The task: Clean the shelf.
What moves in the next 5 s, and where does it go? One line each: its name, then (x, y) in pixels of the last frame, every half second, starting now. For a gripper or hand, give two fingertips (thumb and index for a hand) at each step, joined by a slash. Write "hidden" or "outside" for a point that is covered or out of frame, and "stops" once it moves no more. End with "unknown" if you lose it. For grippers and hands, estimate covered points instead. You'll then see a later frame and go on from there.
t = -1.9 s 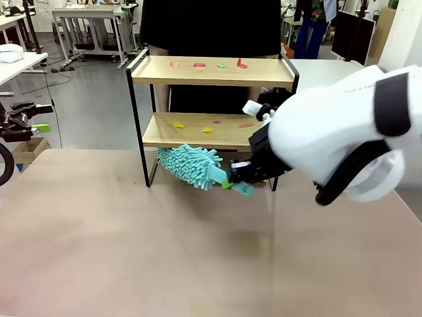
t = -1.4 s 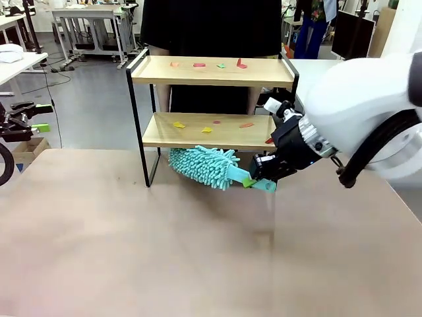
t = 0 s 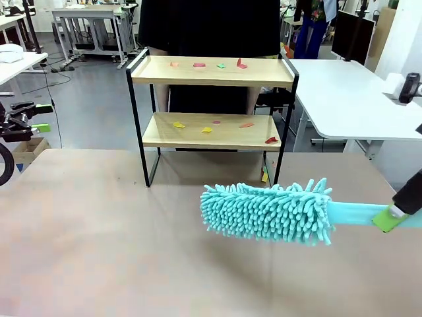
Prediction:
turquoise microfiber duster: (300, 213) (299, 215) (298, 218) (298, 218) (298, 218) (298, 218) (298, 218) (278, 203) (245, 179) (212, 155) (201, 149)
robot's right gripper: (382, 225)/(379, 226) (378, 229)/(375, 230) (378, 229)/(375, 230) (378, 229)/(375, 230) (378, 229)/(375, 230) (378, 229)/(375, 230) (378, 229)/(375, 230) (377, 228)/(374, 229) (319, 204)/(314, 203) (247, 185)/(240, 183) (230, 180)/(224, 178)

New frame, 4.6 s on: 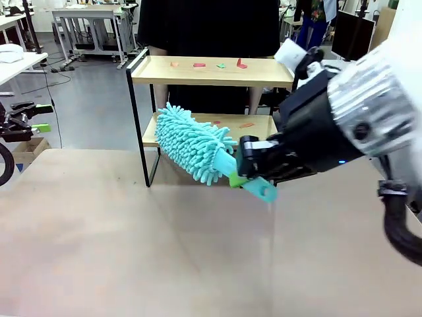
turquoise microfiber duster: (205, 150) (200, 149) (185, 143) (174, 131) (168, 119) (165, 116) (162, 120) (163, 123) (164, 125) (186, 123) (222, 123)
robot's right gripper: (239, 182)/(232, 180) (232, 181)/(225, 179) (213, 175)/(207, 174) (189, 163)/(183, 161) (175, 139)/(169, 138) (162, 136)/(156, 135) (155, 145)/(150, 144) (152, 151)/(146, 150) (152, 151)/(146, 150) (172, 149)/(167, 147) (209, 155)/(205, 154)

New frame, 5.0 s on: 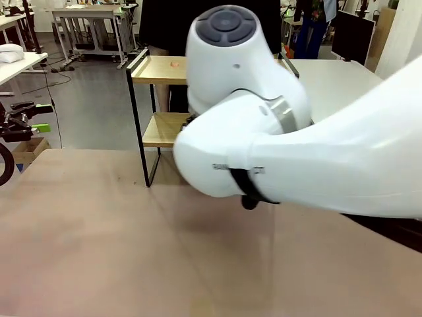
turquoise microfiber duster: (222, 123) (265, 126) (289, 127) (284, 125) (276, 125) (253, 131) (234, 141) (236, 164) (259, 216) (272, 231) (279, 235)
two-tier wooden shelf: (212, 116) (212, 116) (224, 118) stops
light orange paper scrap: (174, 64) (174, 64) (184, 66) stops
pinkish-red paper strip: hidden (199, 65) (210, 67) stops
green paper scrap: hidden (221, 65) (231, 67) stops
folded red paper scrap: hidden (241, 64) (251, 66) stops
robot's right gripper: (209, 155)/(205, 154) (260, 157)/(255, 156) (293, 156)/(287, 155) (289, 156)/(283, 155) (278, 142)/(272, 141) (265, 144)/(259, 143) (272, 163)/(267, 162) (295, 184)/(290, 185) (333, 233)/(330, 236) (361, 242)/(359, 245) (358, 244)/(356, 247)

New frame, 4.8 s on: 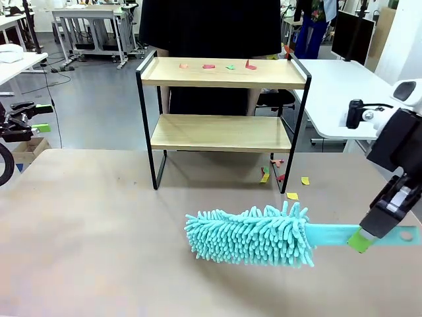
turquoise microfiber duster: (279, 235) (279, 235) (279, 235) (279, 235) (279, 235) (279, 235) (261, 213) (231, 174) (163, 64) (155, 43) (146, 22)
human hand: outside outside (236, 106)/(239, 113) (228, 45)/(231, 53) (229, 50)/(231, 60) (229, 50)/(231, 60) (229, 49)/(231, 60) (229, 39)/(229, 49) (233, 57)/(235, 65) outside outside
robot's right gripper: (358, 244)/(356, 247) (358, 244)/(356, 247) (358, 244)/(356, 247) (358, 244)/(356, 247) (358, 244)/(356, 247) (358, 244)/(356, 247) (357, 243)/(355, 247) (328, 191)/(326, 193) (224, 73)/(217, 69) (178, 33)/(169, 29) (174, 34)/(165, 30)

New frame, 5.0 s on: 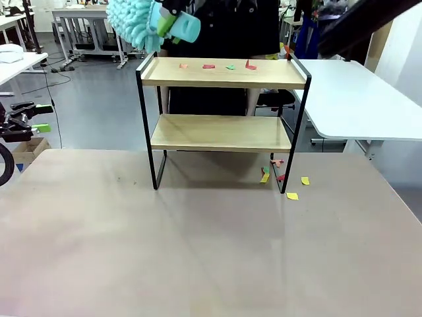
turquoise microfiber duster: (146, 22) (152, 27) (161, 36) (160, 47) (152, 54) (148, 54) (158, 55) (201, 59) (247, 63) (283, 64) (299, 59)
light orange paper scrap: (183, 66) (183, 66) (183, 66) (183, 66) hidden hidden hidden hidden (245, 65) hidden hidden
pinkish-red paper strip: (209, 67) (209, 67) (209, 67) hidden (209, 67) (209, 67) (209, 67) (233, 68) (265, 69) (288, 101) (293, 164)
green paper scrap: (230, 67) (230, 67) (230, 67) (230, 67) (230, 67) (230, 67) (230, 67) (247, 68) (275, 69) (284, 121) (274, 174)
folded red paper scrap: (251, 66) (251, 66) (251, 66) (251, 66) (251, 66) (251, 66) (251, 66) (251, 66) (252, 67) hidden (280, 141)
robot's right gripper: (174, 34)/(165, 30) (170, 38)/(162, 35) (167, 41)/(159, 38) (162, 57)/(155, 55) (142, 70)/(136, 68) (141, 60)/(134, 59) (152, 65)/(145, 63) (192, 72)/(186, 70) (247, 77)/(241, 76) (300, 83)/(294, 82) (313, 70)/(306, 70)

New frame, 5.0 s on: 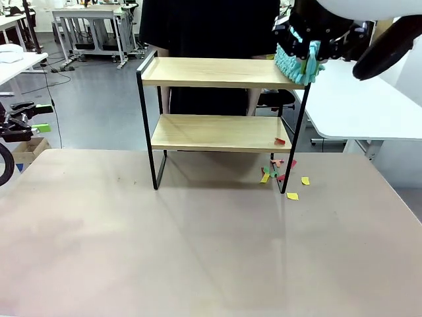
turquoise microfiber duster: (299, 59) (307, 54) (308, 25) (278, 9) (231, 17) (214, 77) (231, 150) (265, 212) (277, 232) stops
robot's right gripper: (313, 70)/(306, 70) (315, 60)/(308, 59) (313, 34)/(306, 33) (306, 13)/(298, 10) (276, 33)/(269, 30) (281, 84)/(276, 84) (310, 154)/(307, 157) (347, 215)/(346, 220) (357, 224)/(356, 229) stops

